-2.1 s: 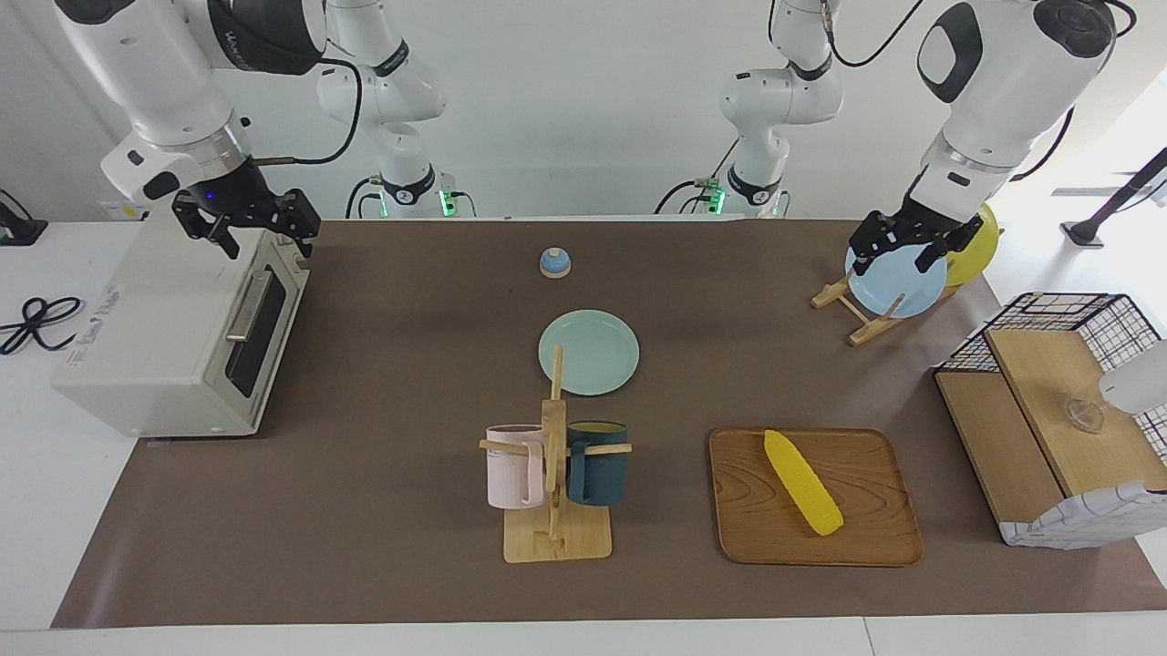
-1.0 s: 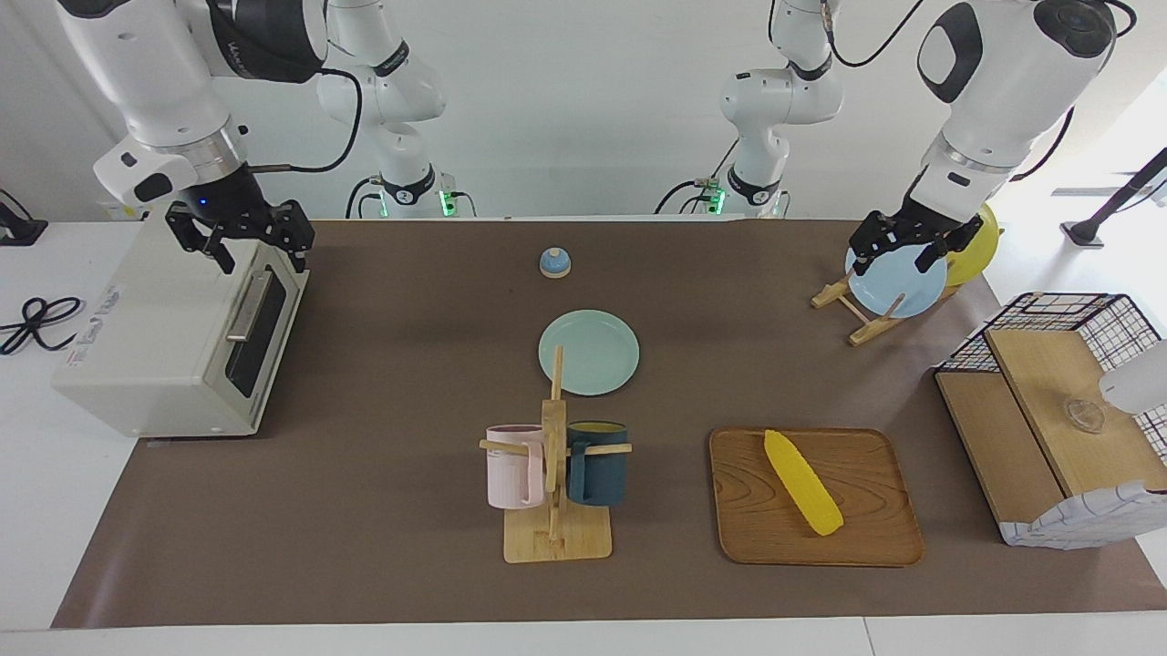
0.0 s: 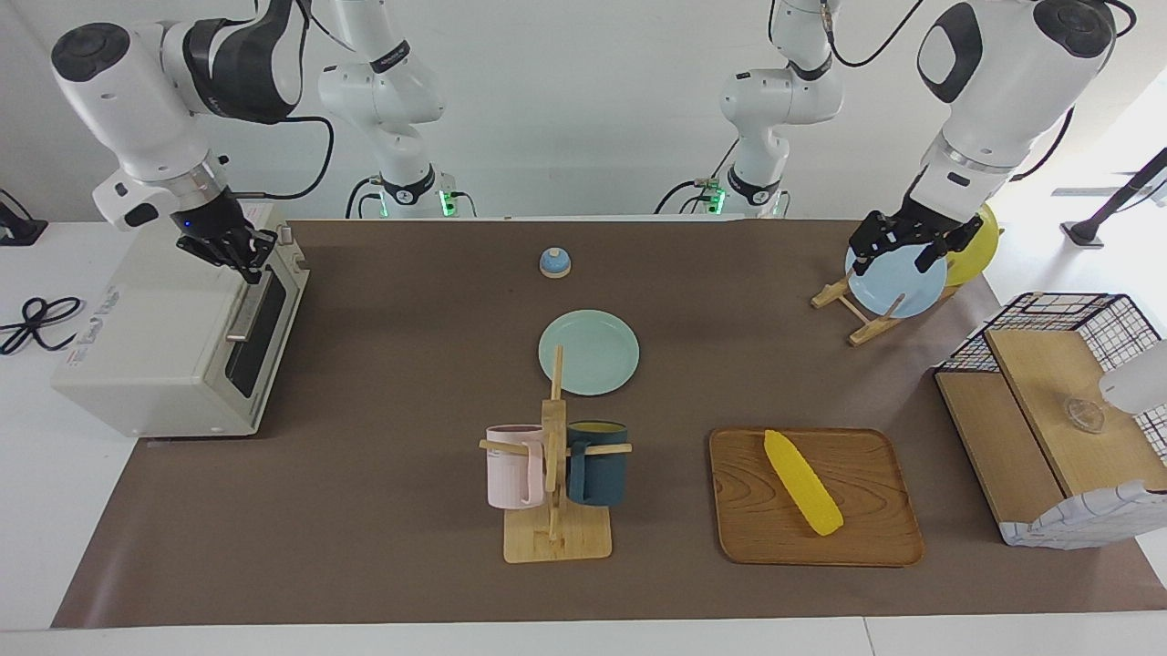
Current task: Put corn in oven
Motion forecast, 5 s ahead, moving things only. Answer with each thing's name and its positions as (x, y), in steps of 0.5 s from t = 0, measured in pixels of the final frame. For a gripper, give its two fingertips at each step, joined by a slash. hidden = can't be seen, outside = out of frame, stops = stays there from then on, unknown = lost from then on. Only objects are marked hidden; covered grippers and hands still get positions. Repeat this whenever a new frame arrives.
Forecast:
toaster oven door: (261, 333) (261, 333) (261, 333) (261, 333) (262, 333) (270, 335) (288, 341) (303, 348) (313, 355) stops
robot's left gripper: (863, 272)/(920, 267) (862, 271)/(920, 267) (862, 271)/(920, 267) (862, 271)/(920, 267) (861, 272)/(919, 268) (861, 276)/(919, 272) (851, 322)/(907, 319) (807, 427)/(856, 415) (792, 494)/(835, 474) (793, 504)/(834, 485) (796, 501)/(818, 492)
robot's right gripper: (253, 279)/(254, 279) (245, 290)/(246, 290) (245, 297)/(245, 297) (245, 305)/(245, 305) (250, 306)/(250, 306) (287, 312)/(287, 312) (323, 327)/(323, 327) (358, 355)/(358, 355) (367, 366)/(368, 366) (371, 372)/(371, 372) (389, 372)/(389, 372)

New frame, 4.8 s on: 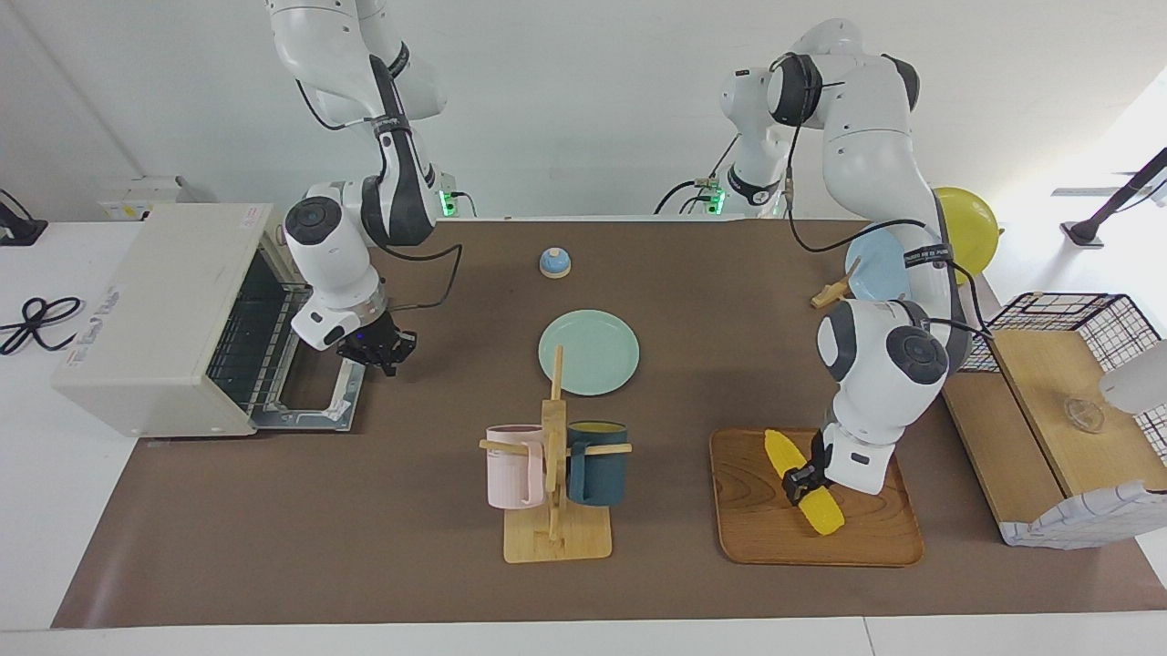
yellow corn cob: (802, 483) (804, 453) (703, 363) (626, 335) (594, 341) stops
robot's left gripper: (797, 503)/(823, 491) (799, 483)/(822, 473) (695, 375)/(720, 366) (607, 348)/(632, 346) (579, 354)/(604, 354) (575, 362)/(601, 363) (606, 359)/(656, 357) (705, 365)/(758, 355) (824, 318)/(879, 309) (833, 268)/(892, 262) (850, 265)/(909, 259)
robot's right gripper: (389, 373)/(390, 373) (387, 357)/(392, 356) (375, 320)/(398, 318) (351, 264)/(378, 262) (326, 261)/(387, 257) (327, 262)/(388, 257) (332, 265)/(393, 258) (418, 282)/(478, 274) (556, 303)/(609, 302) (607, 324)/(650, 321) (627, 336)/(647, 334)

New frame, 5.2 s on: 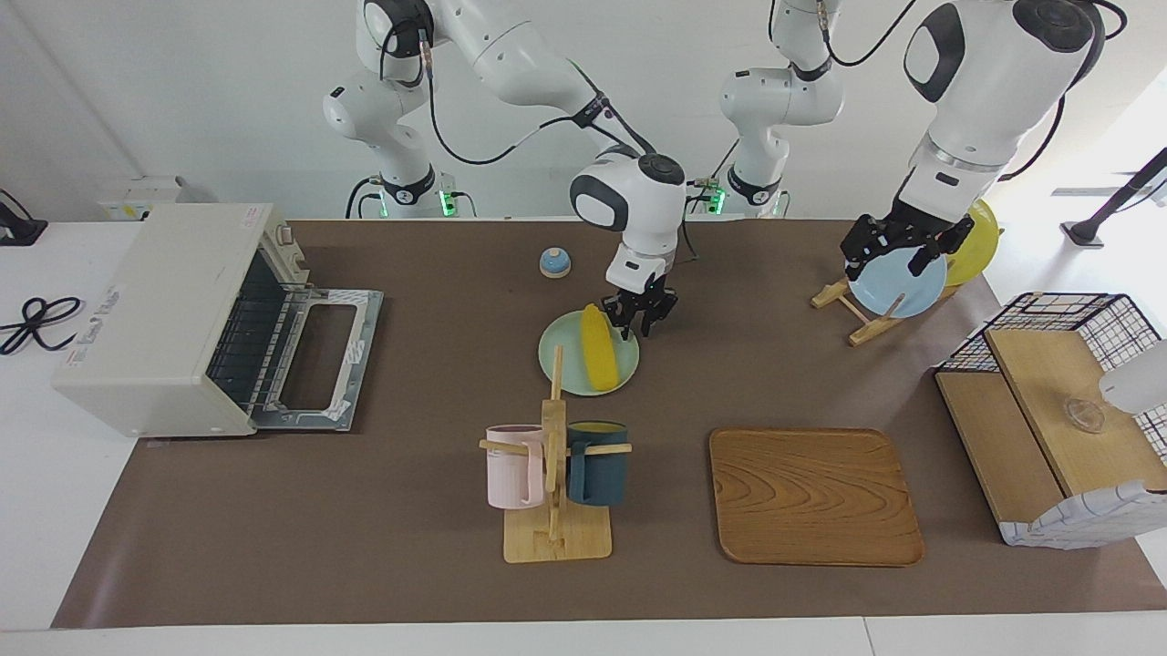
yellow corn cob: (598, 348) (589, 341) (556, 341) (444, 337) (350, 336) (273, 340) (253, 340) stops
light green plate: (589, 352) (589, 346) (561, 341) (453, 337) (355, 332) (284, 335) (264, 335) stops
robot's right gripper: (624, 339)/(643, 336) (631, 338)/(633, 338) (610, 332)/(611, 332) (506, 335)/(508, 336) (396, 331)/(398, 332) (344, 339)/(346, 339) (302, 336)/(304, 336) (306, 340)/(307, 341) (298, 338)/(315, 340) (318, 340)/(331, 341) (391, 342)/(392, 342)

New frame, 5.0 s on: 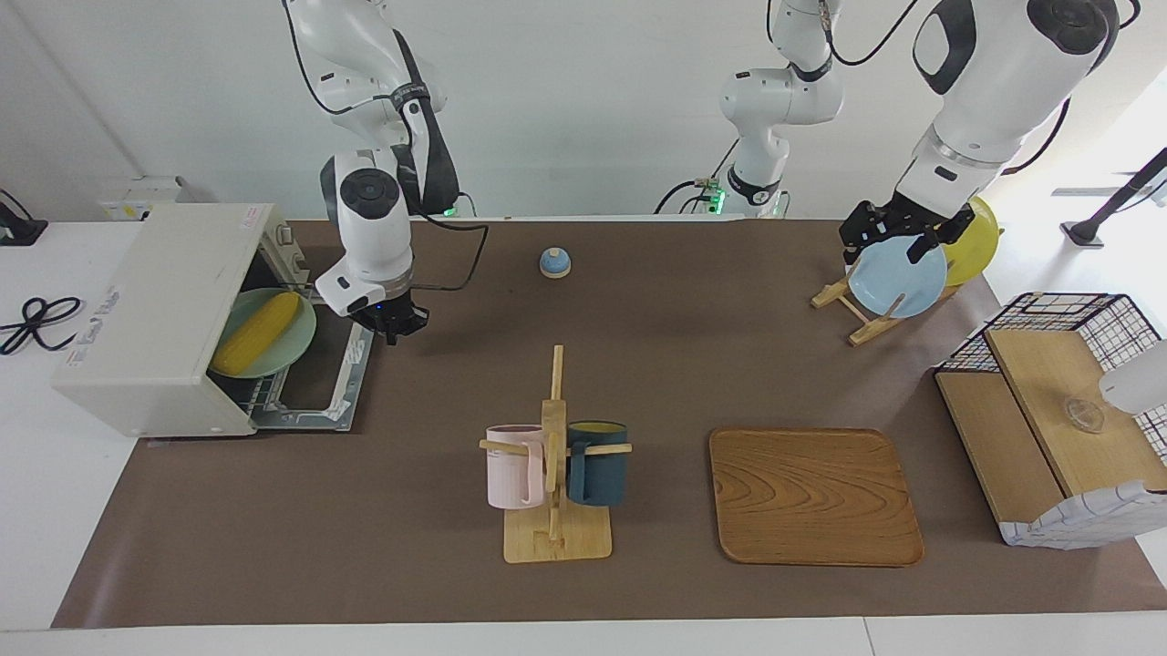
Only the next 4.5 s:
yellow corn cob: (257, 333) (257, 333) (257, 333) (249, 330) (230, 323) hidden hidden hidden hidden hidden
light green plate: (261, 333) (261, 333) (261, 333) (252, 331) (230, 328) hidden hidden hidden hidden hidden
toaster oven door: (319, 359) (319, 359) (319, 359) (307, 352) (276, 336) (261, 333) stops
robot's right gripper: (391, 342)/(391, 342) (393, 359)/(393, 359) (376, 362)/(376, 362) (362, 351)/(363, 351) (285, 315)/(285, 315) (245, 294)/(246, 294) (270, 253)/(275, 253) (266, 242)/(293, 240) (248, 239)/(317, 233) (257, 238)/(328, 230)

